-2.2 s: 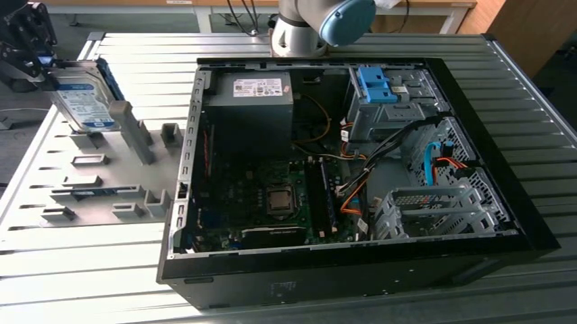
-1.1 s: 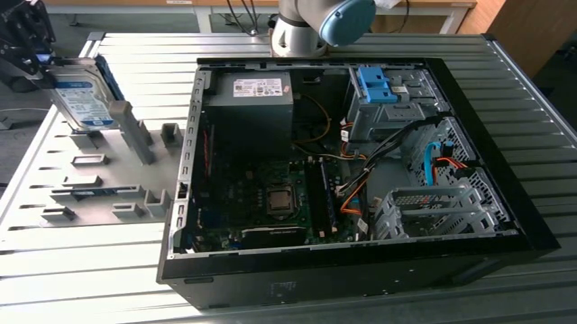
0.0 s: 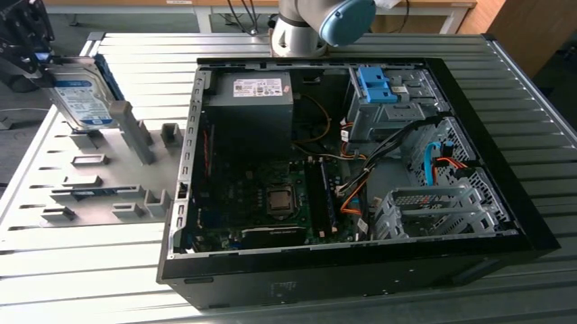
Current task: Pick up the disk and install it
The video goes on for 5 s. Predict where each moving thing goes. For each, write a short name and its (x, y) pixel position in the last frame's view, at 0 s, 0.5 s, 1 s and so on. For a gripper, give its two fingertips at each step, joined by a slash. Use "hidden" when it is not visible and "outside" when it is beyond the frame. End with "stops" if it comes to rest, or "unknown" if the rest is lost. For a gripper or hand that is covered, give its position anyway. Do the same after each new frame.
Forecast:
hard disk in blue caddy: (84, 93) (84, 92) (83, 91) (82, 90) (82, 90) (81, 89) (80, 87) (80, 86) (79, 85) stops
black robot gripper: (47, 84)/(52, 69) (46, 83)/(51, 68) (45, 82)/(51, 68) (45, 81)/(50, 67) (44, 81)/(49, 66) (43, 79)/(48, 65) (42, 78)/(47, 63) (40, 76)/(46, 62) (39, 75)/(44, 61) stops

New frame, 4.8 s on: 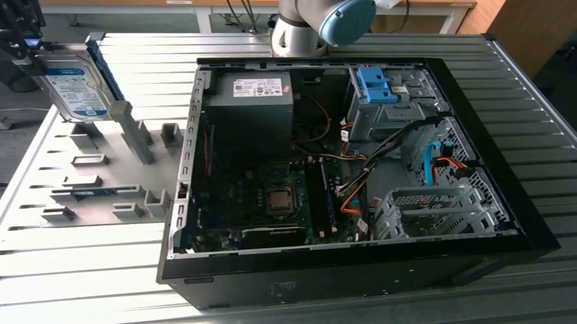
hard disk in blue caddy: (77, 82) (76, 81) (76, 81) (75, 80) (74, 79) (74, 78) (72, 76) (71, 73) (69, 70) (67, 66) (65, 63)
black robot gripper: (37, 72)/(42, 58) (36, 71)/(41, 56) (35, 70)/(40, 55) (34, 69)/(40, 55) (34, 68)/(39, 54) (33, 67)/(39, 53) (32, 65)/(37, 51) (29, 62)/(35, 48) (27, 59)/(32, 44) (24, 55)/(29, 40) (21, 51)/(27, 37)

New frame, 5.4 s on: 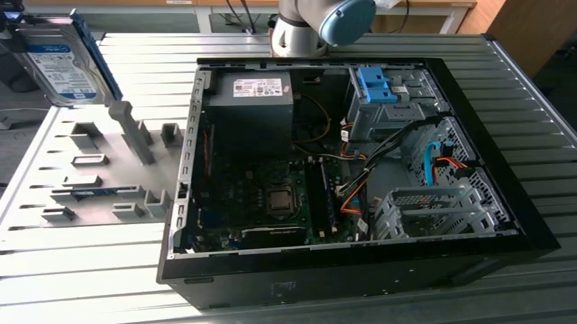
hard disk in blue caddy: (64, 61) (62, 59) (60, 56) (58, 53) (56, 50) (54, 47) (52, 44) (50, 41) (49, 39) stops
black robot gripper: (19, 49)/(24, 34) (17, 45)/(22, 31) (14, 43)/(19, 28) (11, 40)/(17, 25) (8, 36)/(14, 22) (6, 32)/(11, 18) (4, 29)/(9, 14) (2, 26)/(7, 12) outside outside outside

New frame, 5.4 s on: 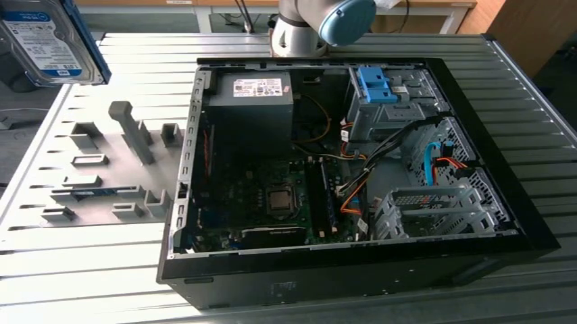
hard disk in blue caddy: (45, 34) (44, 32) (42, 29) (40, 25) (38, 22) (36, 19) (34, 16) (32, 13) (30, 9) (28, 5) (26, 2)

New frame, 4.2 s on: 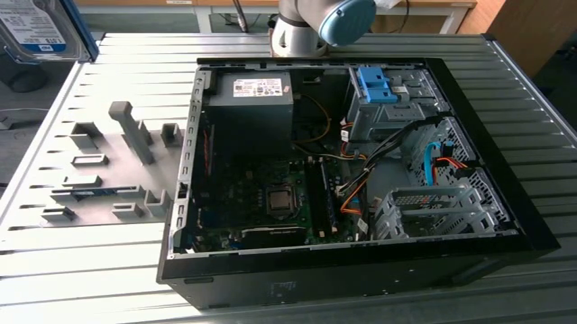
hard disk in blue caddy: (29, 7) (27, 3) (25, 3) (23, 5) (22, 7) (21, 10) (19, 12) stops

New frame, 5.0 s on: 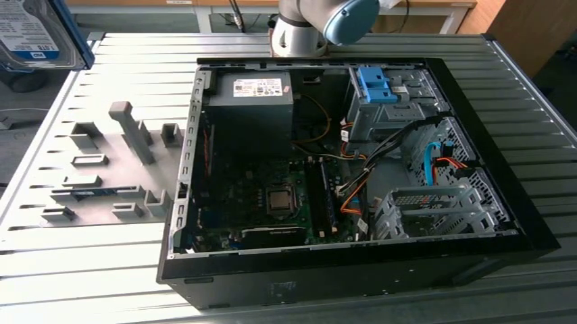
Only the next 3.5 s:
hard disk in blue caddy: (23, 14) (28, 14) (32, 14) (36, 14) (39, 14) (43, 14) (46, 14) (49, 14)

